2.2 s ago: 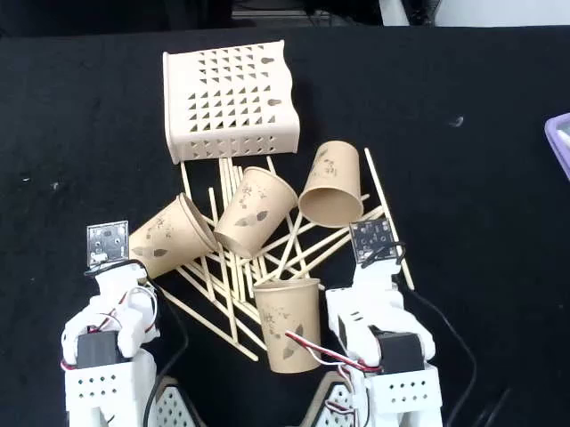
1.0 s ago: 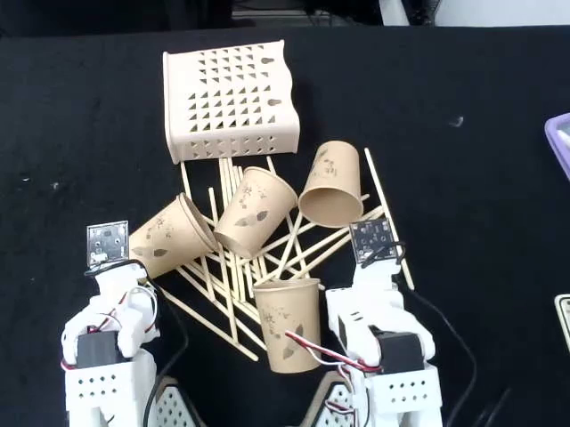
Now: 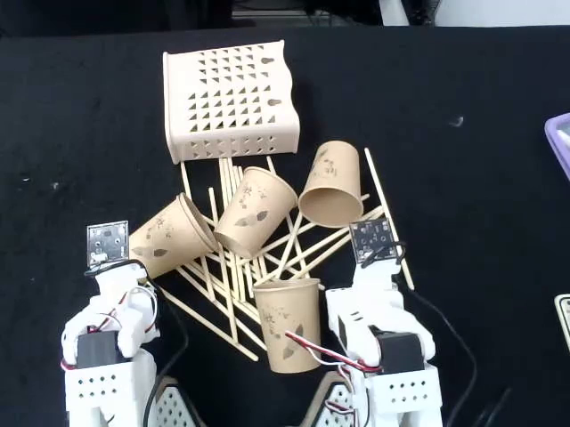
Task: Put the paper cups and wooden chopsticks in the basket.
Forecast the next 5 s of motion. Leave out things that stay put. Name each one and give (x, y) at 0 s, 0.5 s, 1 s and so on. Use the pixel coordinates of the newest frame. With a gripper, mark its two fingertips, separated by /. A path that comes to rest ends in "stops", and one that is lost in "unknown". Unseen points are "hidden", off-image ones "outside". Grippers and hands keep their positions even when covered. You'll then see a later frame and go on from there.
beige plastic basket: (231, 101) (231, 101) (231, 101) (231, 101) (231, 101) (231, 101) (227, 100) (208, 94) (175, 88) (121, 82) (121, 82)
left gripper: (139, 302)/(130, 302) (139, 302)/(130, 302) (135, 300)/(125, 301) (55, 222)/(30, 239) (81, 146)/(27, 168) (165, 118)/(118, 120) (171, 94)/(142, 94) (144, 95)/(115, 98) (105, 99)/(78, 104) (50, 109)/(22, 116) (20, 66)/(2, 78)
right gripper: (353, 298)/(362, 298) (353, 298)/(362, 298) (354, 295)/(364, 295) (364, 250)/(384, 248) (374, 183)/(415, 174) (377, 148)/(427, 138) (348, 155)/(388, 148) (332, 164)/(371, 156) (322, 169)/(361, 160) stops

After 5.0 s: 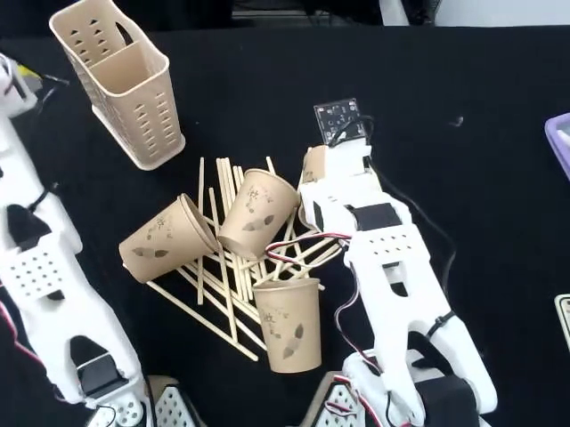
beige plastic basket: (121, 82) (121, 82) (119, 79) (117, 75) (135, 80) (158, 86) (181, 93) (209, 104) (238, 117) (267, 130) (266, 128)
brown paper cup: (329, 189) (329, 189) (329, 189) (329, 189) (331, 190) (333, 190) (336, 190) (339, 190) (343, 189) (346, 189) (348, 188)
brown paper cup: (258, 213) (258, 213) (258, 213) (258, 213) (258, 213) (258, 213) (258, 213) (266, 214) (275, 215) (284, 215) (278, 216)
wooden chopstick: (201, 231) (201, 231) (201, 231) (201, 231) (201, 231) (201, 231) (201, 231) (207, 242) (214, 256) (221, 270) (221, 271)
wooden chopstick: (294, 213) (294, 213) (294, 213) (294, 213) (295, 213) (296, 213) (297, 213) (300, 214) (302, 215) stops
bunch of wooden chopsticks: (239, 229) (239, 229) (239, 229) (239, 229) (239, 229) (239, 229) (239, 229) (250, 229) (265, 230) (280, 231) (283, 232)
left gripper: (20, 66)/(2, 78) (89, 55)/(64, 69) (94, 60)/(76, 71) (99, 64)/(88, 73) (117, 77)/(107, 83) (139, 93)/(129, 96) (161, 108)/(151, 109) (185, 120)/(175, 120) (210, 130)/(199, 130) (234, 141)/(224, 141) (216, 124)/(199, 126)
right gripper: (322, 169)/(361, 160) (322, 169)/(361, 160) (322, 169)/(361, 160) (322, 169)/(361, 160) (331, 167)/(367, 158) (341, 164)/(375, 156) (351, 161)/(383, 153) (345, 144)/(371, 138) (334, 124)/(354, 119) (322, 103)/(337, 100) (325, 108)/(340, 105)

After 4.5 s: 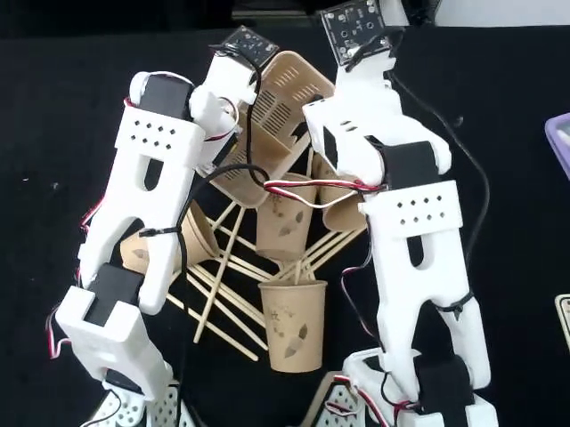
beige plastic basket: (267, 130) (266, 128) (265, 127) (265, 134) (262, 144) (253, 148) (251, 139) (248, 137) (245, 140) (239, 149) (247, 152)
brown paper cup: (284, 215) (278, 216) (272, 216) (268, 219) (264, 223) (261, 222) (262, 222) (262, 222) (262, 222) (262, 222) (265, 227)
left gripper: (234, 141)/(224, 141) (216, 124)/(199, 126) (199, 108)/(175, 111) (200, 123)/(179, 126) (210, 148)/(194, 150) (199, 131)/(178, 138) (185, 120)/(165, 127) (185, 123)/(168, 128) (194, 135)/(180, 138) (195, 131)/(181, 134) (199, 139)/(182, 141)
right gripper: (322, 103)/(337, 100) (325, 108)/(340, 105) (327, 112)/(344, 110) (325, 117)/(343, 115) (321, 127)/(338, 124) (317, 146)/(335, 142) (316, 133)/(334, 129) (311, 127)/(328, 123) (303, 125)/(320, 121) (300, 114)/(317, 110) (308, 130)/(325, 126)

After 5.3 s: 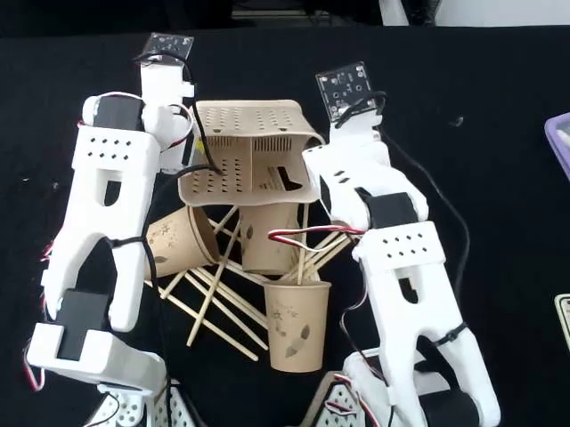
beige plastic basket: (252, 154) (247, 156) (241, 158) (246, 142) (243, 134) (238, 140) (237, 145) (238, 162) (242, 151) (236, 144) (227, 138)
brown paper cup: (267, 230) (267, 230) (267, 230) (267, 230) (267, 230) (267, 230) (267, 230) (267, 234) (269, 242) stops
brown paper cup: (297, 325) (308, 326) (320, 326) (319, 326) (319, 326) (319, 326) (319, 326) (324, 326) stops
wooden chopstick: (305, 216) (310, 216) (314, 216) (314, 216) (314, 216) (314, 216) (314, 216) (320, 216) stops
left gripper: (201, 144)/(183, 145) (193, 150)/(175, 154) (184, 157)/(167, 163) (193, 112)/(177, 119) (195, 112)/(180, 117) (197, 113)/(181, 117) (195, 118)/(181, 122) (191, 148)/(175, 151) (193, 129)/(177, 133) (185, 123)/(170, 128) (176, 121)/(162, 126)
right gripper: (313, 140)/(330, 135) (308, 141)/(324, 137) (303, 142)/(319, 138) (307, 121)/(323, 117) (306, 118)/(322, 113) (298, 128)/(314, 123) (299, 132)/(315, 128) (301, 139)/(317, 135) (303, 120)/(319, 115) (294, 111)/(310, 106) (281, 105)/(297, 100)

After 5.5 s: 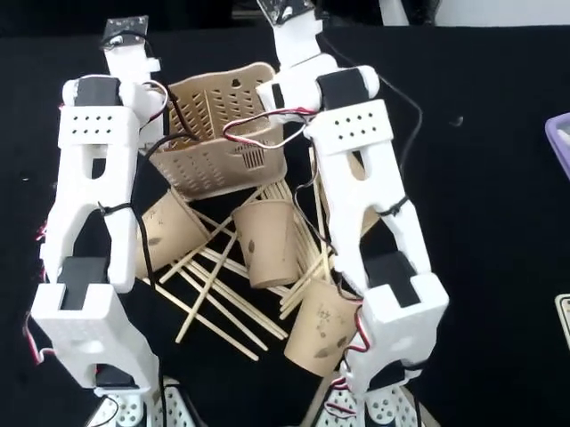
beige plastic basket: (218, 132) (223, 131) (228, 129) (232, 129) (233, 130) (211, 118) (189, 106) (189, 106) (189, 106) (187, 104) (187, 115)
left gripper: (166, 118)/(153, 124) (173, 116)/(159, 121) (180, 113)/(165, 119) (184, 110)/(169, 117) (193, 107)/(176, 113) (161, 109)/(149, 117) (137, 105)/(126, 112) (137, 105)/(126, 112) (137, 105)/(126, 112) (135, 103)/(125, 110) (142, 107)/(120, 112)
right gripper: (269, 100)/(285, 93) (276, 109)/(293, 103) (284, 118)/(301, 112) (289, 117)/(308, 111) (297, 109)/(325, 101) (353, 69)/(392, 64) (321, 165)/(351, 158) (306, 164)/(335, 155) (292, 155)/(321, 146) (290, 180)/(313, 171) (290, 181)/(313, 173)

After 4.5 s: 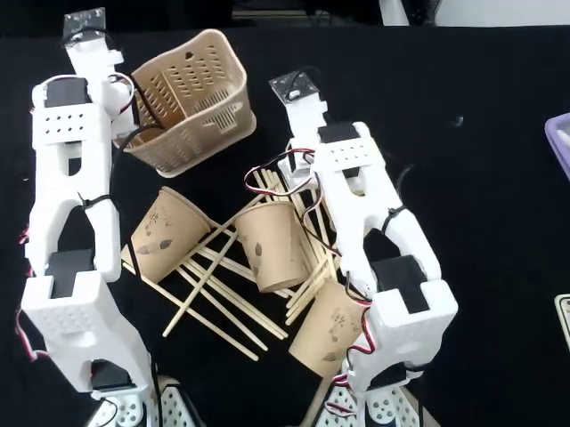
brown paper cup: (348, 189) (348, 189) (348, 189) (348, 189) (347, 190) (346, 192) (346, 194) (346, 197) (342, 187) (316, 152) (259, 92)
left gripper: (135, 103)/(125, 110) (142, 107)/(120, 112) (122, 77)/(100, 85) (124, 78)/(100, 86) (113, 75)/(82, 85) (110, 108)/(76, 119) (126, 156)/(92, 167) (143, 204)/(108, 216) (150, 223)/(113, 235) (144, 222)/(108, 235) (130, 219)/(99, 235)
right gripper: (290, 180)/(313, 171) (290, 181)/(313, 173) (290, 181)/(313, 173) (290, 182)/(313, 173) (299, 168)/(324, 158) (317, 174)/(340, 162) (330, 191)/(347, 181) (342, 208)/(354, 199) (356, 191)/(368, 183) (343, 142)/(356, 135) (286, 80)/(300, 73)

